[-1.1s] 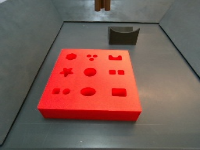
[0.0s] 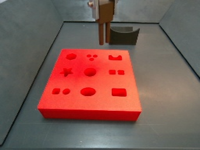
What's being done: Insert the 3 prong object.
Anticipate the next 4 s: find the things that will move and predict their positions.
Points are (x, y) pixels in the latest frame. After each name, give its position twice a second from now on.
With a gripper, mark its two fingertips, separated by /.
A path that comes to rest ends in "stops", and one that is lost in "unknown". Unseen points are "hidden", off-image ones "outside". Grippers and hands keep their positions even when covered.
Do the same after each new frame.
brown three-prong peg: (105, 21) (102, 23) (100, 27) (97, 31) (94, 36) (93, 39) (94, 40) (93, 44) (93, 48)
robot gripper: (96, 19)/(113, 14) (95, 22)/(108, 16) (94, 26)/(105, 20) (91, 31)/(102, 24) (89, 36)/(99, 30) (88, 40)/(98, 32) (90, 40)/(98, 33) (89, 44)/(98, 37) (89, 48)/(97, 41)

